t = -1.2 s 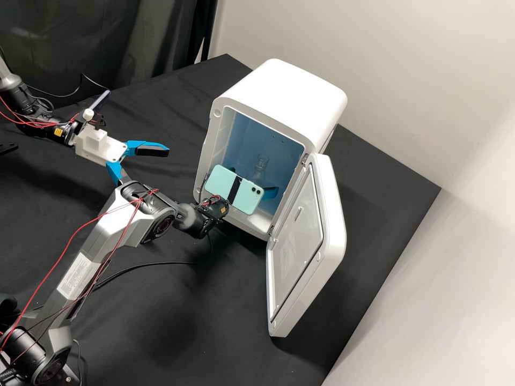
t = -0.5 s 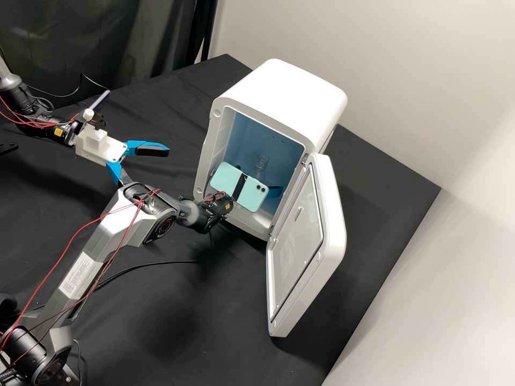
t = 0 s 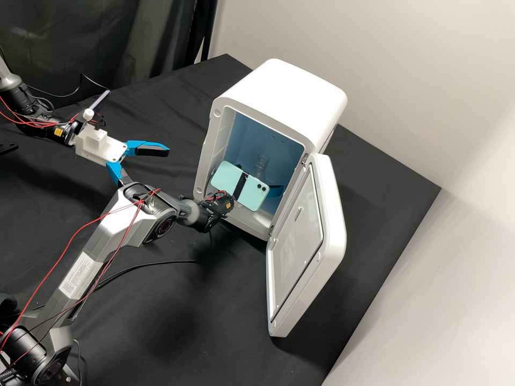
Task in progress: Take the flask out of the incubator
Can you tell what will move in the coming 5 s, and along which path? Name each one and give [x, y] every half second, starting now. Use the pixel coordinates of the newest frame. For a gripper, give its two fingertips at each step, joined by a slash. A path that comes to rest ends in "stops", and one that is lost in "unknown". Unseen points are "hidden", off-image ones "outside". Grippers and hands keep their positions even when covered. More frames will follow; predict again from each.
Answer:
clear glass flask: [257, 179] [257, 179] [257, 179] [258, 178] [258, 176] [254, 178] [250, 181] [248, 182] stops
robot's left gripper: [133, 189]/[161, 149] [133, 189]/[161, 149] [133, 189]/[161, 149] [133, 189]/[161, 149] [133, 189]/[161, 149] [133, 189]/[161, 149] [133, 189]/[161, 149] [132, 190]/[160, 151] [123, 204]/[157, 162] [123, 212]/[157, 169] [119, 220]/[152, 178]
robot's right gripper: [265, 192] [268, 191] [267, 191] [267, 191] [265, 190] [263, 191] [257, 196] stops

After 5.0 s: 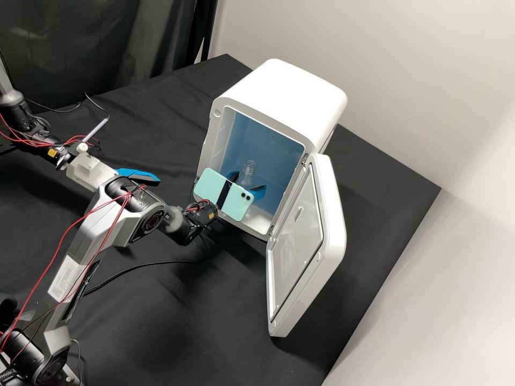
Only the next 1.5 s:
robot's left gripper: [119, 221]/[153, 178] [129, 210]/[156, 168] [133, 205]/[158, 165] [135, 203]/[159, 163]

